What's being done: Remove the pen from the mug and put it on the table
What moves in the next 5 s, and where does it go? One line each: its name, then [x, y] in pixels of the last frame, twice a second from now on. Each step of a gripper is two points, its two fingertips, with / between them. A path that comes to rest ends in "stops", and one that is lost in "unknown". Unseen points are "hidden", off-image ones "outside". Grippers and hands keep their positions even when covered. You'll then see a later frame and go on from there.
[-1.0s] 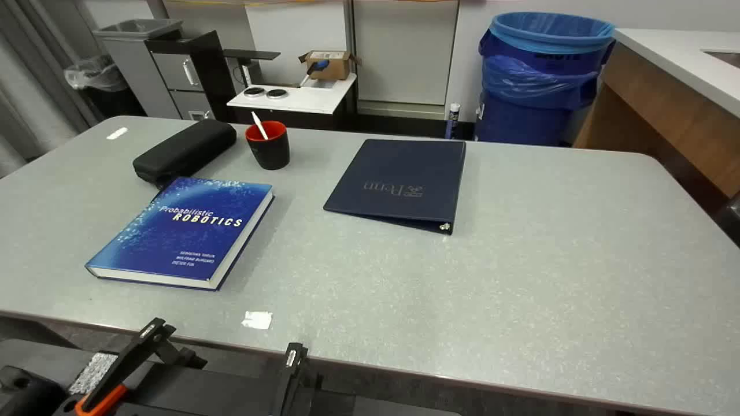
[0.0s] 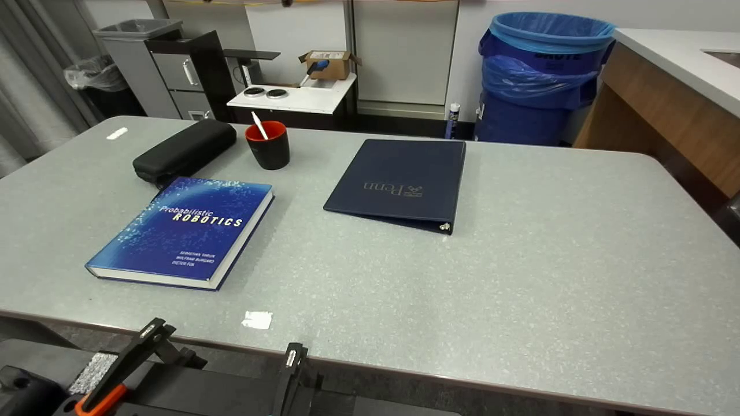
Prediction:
gripper: [289, 1]/outside [262, 18]/[202, 13] [261, 19]/[201, 15] [260, 41]/[208, 39] [267, 65]/[223, 67] [266, 70]/[223, 72] [262, 84]/[221, 86] [268, 106]/[229, 112] [268, 112]/[237, 117] [258, 115]/[250, 116] [259, 106]/[257, 107]

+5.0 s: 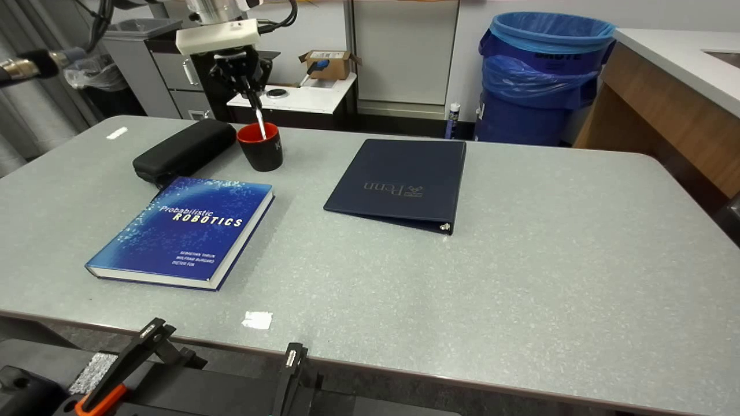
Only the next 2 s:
white pen: [262, 131] [266, 96] [277, 150] [292, 173] [310, 179]
gripper: [259, 106]/[257, 107] [262, 63]/[259, 63] [279, 122]/[276, 122] [295, 151]/[293, 151] [315, 137]/[296, 139]

